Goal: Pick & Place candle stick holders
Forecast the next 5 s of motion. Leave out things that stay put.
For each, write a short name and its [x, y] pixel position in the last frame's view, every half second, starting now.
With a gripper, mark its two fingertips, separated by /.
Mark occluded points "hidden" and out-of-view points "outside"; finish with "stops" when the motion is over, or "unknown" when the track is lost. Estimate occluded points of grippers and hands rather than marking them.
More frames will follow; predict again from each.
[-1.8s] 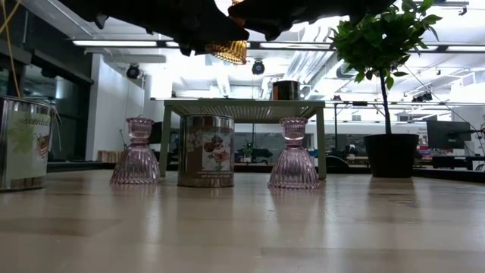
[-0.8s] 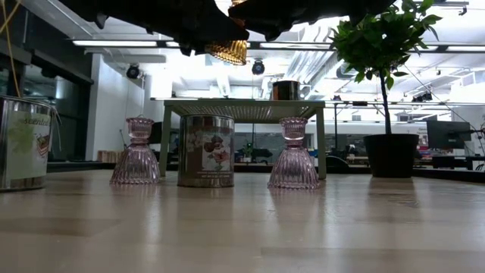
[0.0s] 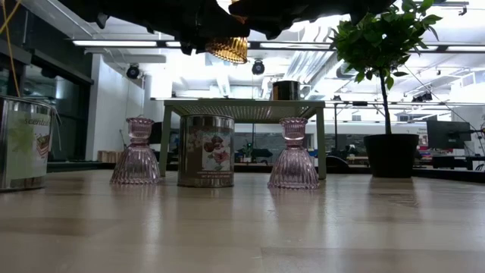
amber glass candlestick holder: [232, 32] [228, 37] [217, 52] [214, 62] [211, 72] [211, 86] [209, 94] stops
robot's left gripper: [239, 44]/[247, 33] [231, 48]/[243, 40] [217, 61]/[232, 56] [217, 79]/[229, 75] [211, 81]/[217, 74] [213, 94]/[221, 88] [207, 102]/[217, 97] [207, 107]/[218, 103] [207, 107]/[218, 103] [208, 107]/[223, 100] [207, 100]/[220, 92]
robot's right gripper: [229, 8]/[228, 17] [247, 10]/[249, 18] [271, 42]/[274, 48] [276, 54]/[278, 59] stops

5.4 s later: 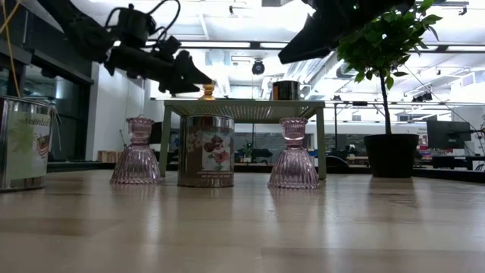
robot's left gripper: [199, 89]/[210, 81] [190, 82]/[195, 71] [187, 78]/[191, 67] [184, 78]/[187, 67] [183, 81]/[186, 69] stops
robot's right gripper: [278, 57]/[280, 62] [285, 63]/[283, 68] [311, 68]/[301, 74] [345, 83]/[334, 90] [357, 118]/[347, 123] [366, 136]/[355, 140] [362, 142]/[354, 143] [352, 129]/[344, 131] [341, 123]/[334, 127] [330, 137]/[325, 138] [323, 139]/[320, 141]

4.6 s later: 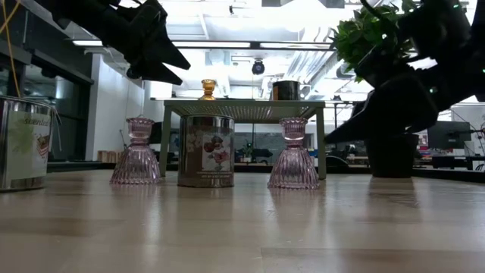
pink glass candlestick holder: [293, 154] [293, 154] [293, 154] [293, 154] [293, 154] [293, 154] [293, 154] [293, 151] [291, 117] [279, 73] [255, 52]
robot's left gripper: [181, 82]/[188, 68] [180, 83]/[188, 69] [180, 83]/[188, 70] [180, 83]/[188, 70] [180, 83]/[188, 70] [180, 83]/[188, 70] [180, 83]/[188, 69] [180, 84]/[188, 69] [178, 87]/[186, 72] [177, 87]/[185, 73] [172, 93]/[180, 80]
robot's right gripper: [328, 140]/[324, 141] [323, 138]/[319, 140] [320, 135]/[315, 138] [303, 143]/[299, 145] [288, 142]/[287, 143] [283, 140]/[279, 142] [282, 140]/[279, 141] [281, 139]/[280, 140] [285, 102]/[283, 106] [263, 55]/[264, 60] [248, 39]/[251, 43]

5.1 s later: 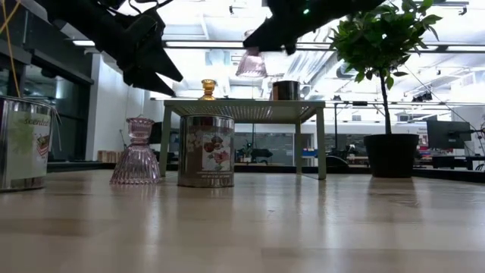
pink glass candlestick holder: [252, 55] [230, 72] [236, 87] [235, 88] [235, 89] [236, 89] [237, 87] [237, 86] [238, 90] stops
robot's right gripper: [243, 44]/[246, 48] [220, 64]/[226, 67] [227, 79]/[233, 81] [226, 85]/[233, 87] [226, 84]/[233, 86] [225, 78]/[232, 80] [225, 73]/[233, 75] [231, 81]/[240, 84] stops

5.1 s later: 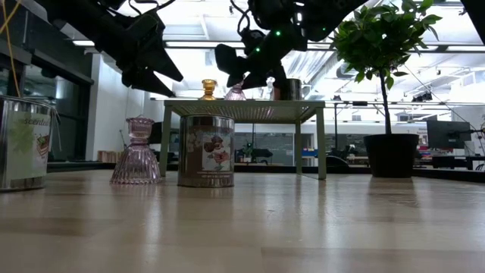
robot's right gripper: [229, 84]/[238, 87] [226, 84]/[236, 87] [219, 77]/[231, 81] [224, 59]/[235, 63] [232, 57]/[238, 58] [240, 79]/[240, 79] [241, 90]/[241, 90] [235, 95]/[235, 95] [236, 94]/[236, 94] [240, 95]/[240, 95] [244, 72]/[244, 72]

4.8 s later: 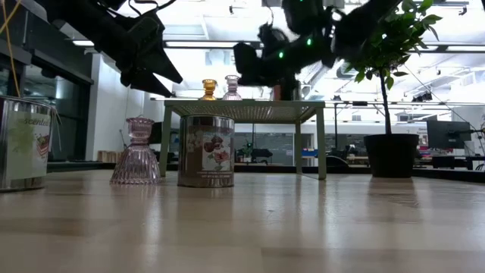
metal can with brown label: [206, 151] [206, 151] [206, 151] [206, 151] [203, 151] [197, 151] [188, 150] [181, 150] [171, 149] [156, 148] [139, 147]
robot's right gripper: [239, 82]/[239, 82] [263, 75]/[263, 75] [284, 110]/[287, 114] [260, 162]/[262, 157] [221, 183]/[226, 177] [199, 193]/[205, 188] [196, 193]/[205, 191] [189, 183]/[199, 184] [178, 167]/[188, 163] [165, 146]/[174, 147] [152, 157]/[160, 153]

